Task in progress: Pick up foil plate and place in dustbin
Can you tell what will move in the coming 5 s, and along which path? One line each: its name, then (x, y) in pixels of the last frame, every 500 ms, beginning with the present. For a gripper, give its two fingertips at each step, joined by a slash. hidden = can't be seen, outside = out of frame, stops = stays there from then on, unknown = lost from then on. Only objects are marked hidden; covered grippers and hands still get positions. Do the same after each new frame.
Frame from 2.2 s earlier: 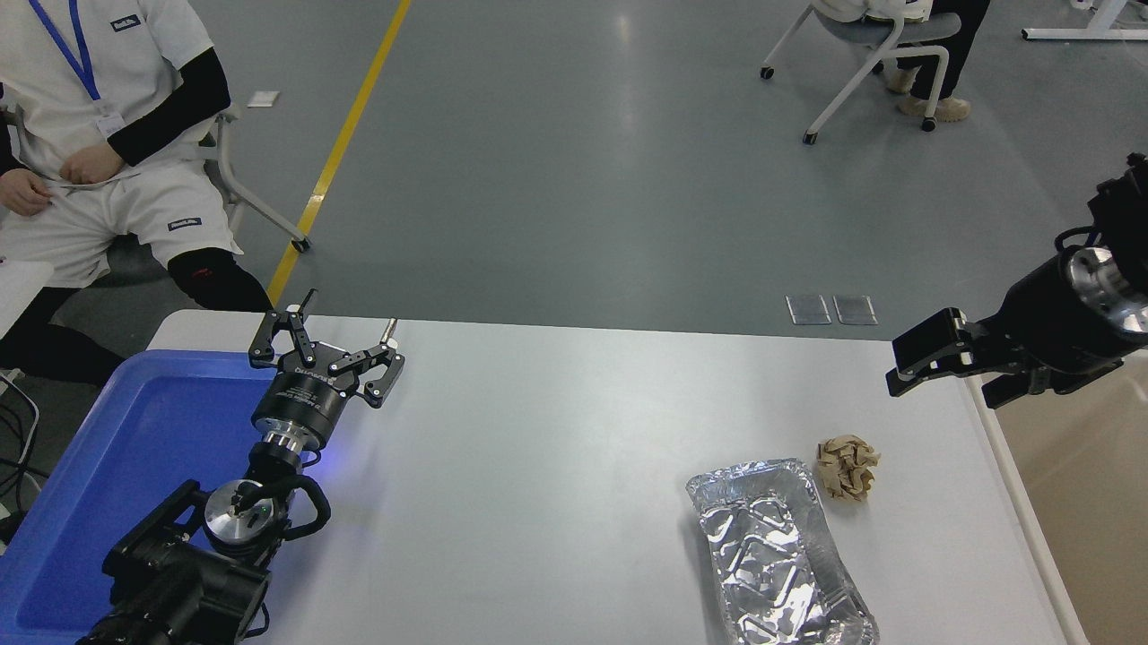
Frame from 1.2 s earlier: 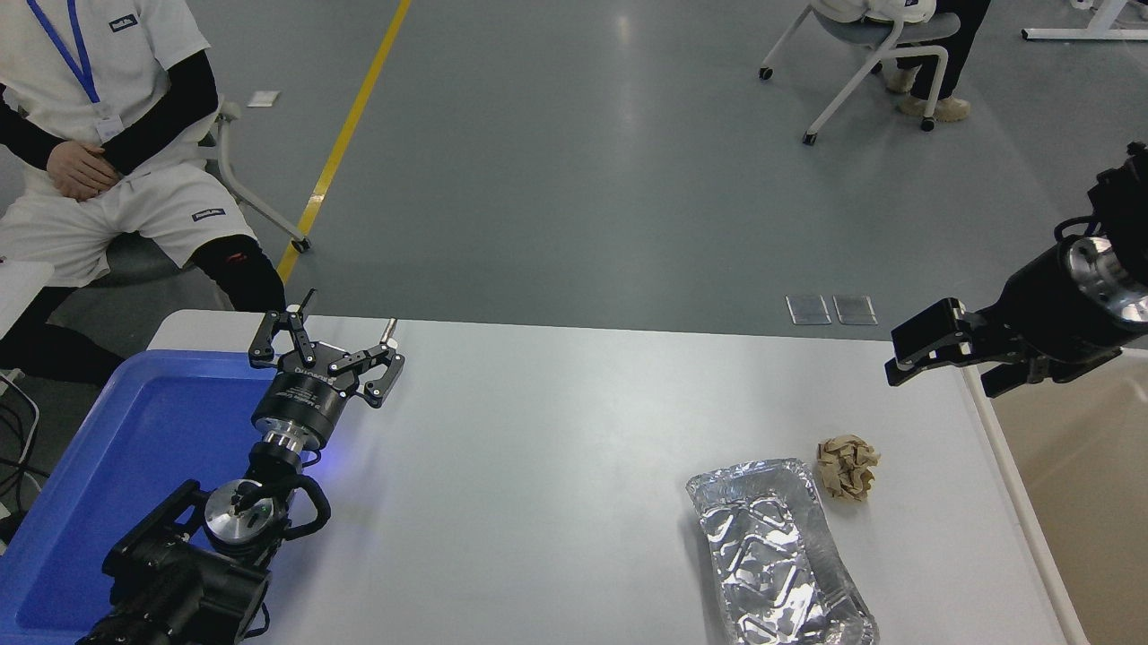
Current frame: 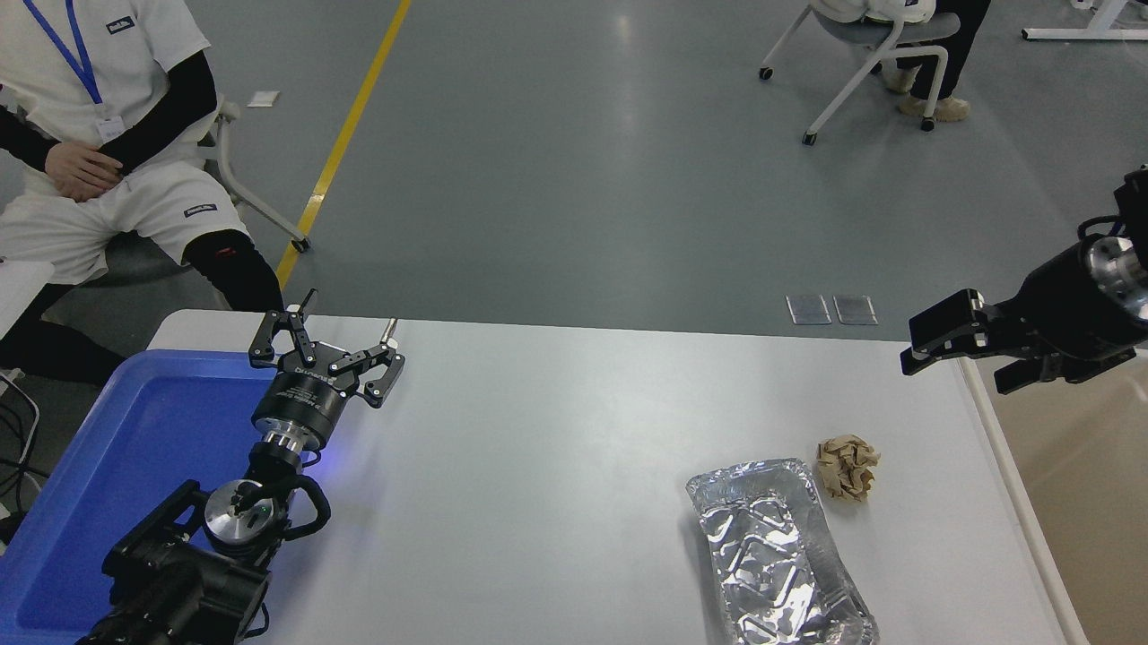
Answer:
silver foil tray: (778, 557) (778, 557) (778, 557) (778, 557) (778, 557) (778, 557) (784, 559) (799, 515) (816, 460) (882, 356) (929, 330)
robot's right gripper: (913, 369)/(1002, 385) (845, 419)/(922, 426) (806, 514)/(871, 496) (798, 548)/(861, 529) (786, 550)/(850, 543) (802, 554)/(820, 552) (827, 558)/(827, 558) (831, 538)/(831, 538) (868, 447)/(868, 447) (933, 351)/(933, 351) (982, 327)/(982, 327)

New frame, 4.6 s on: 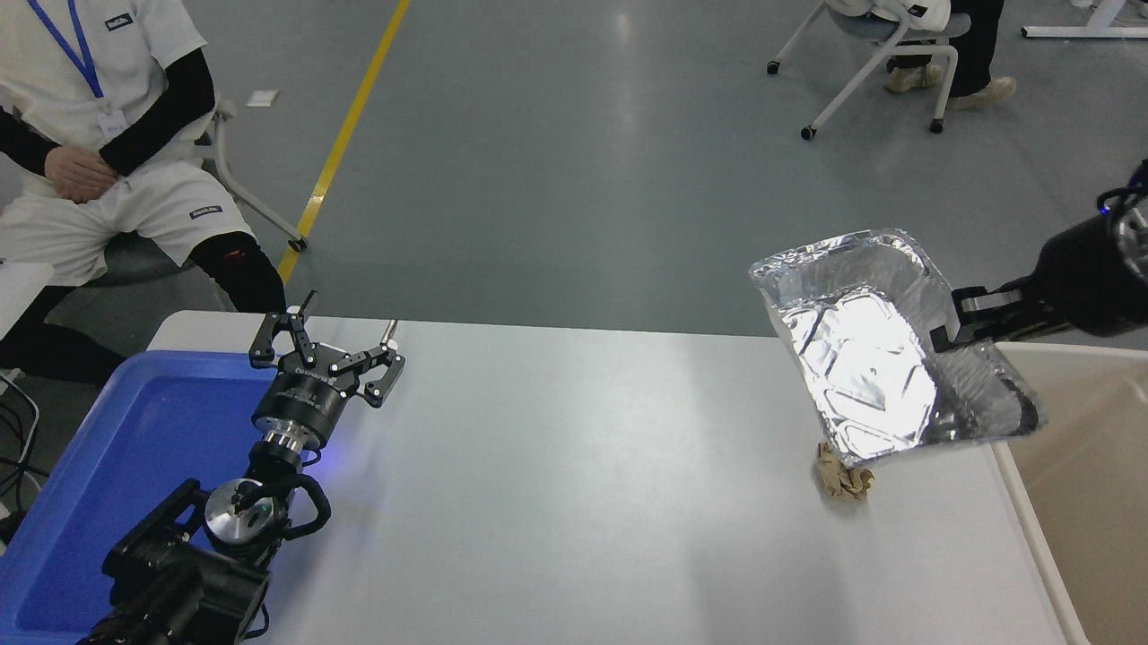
silver foil tray: (892, 348) (938, 326) (1028, 302) (1094, 354) (1146, 409) (1146, 455) (1144, 471) hidden hidden hidden hidden
robot's right gripper: (946, 342)/(946, 342) (986, 327)/(986, 327) (1101, 321)/(1101, 321) outside outside outside outside outside outside outside (997, 113)/(1084, 138)

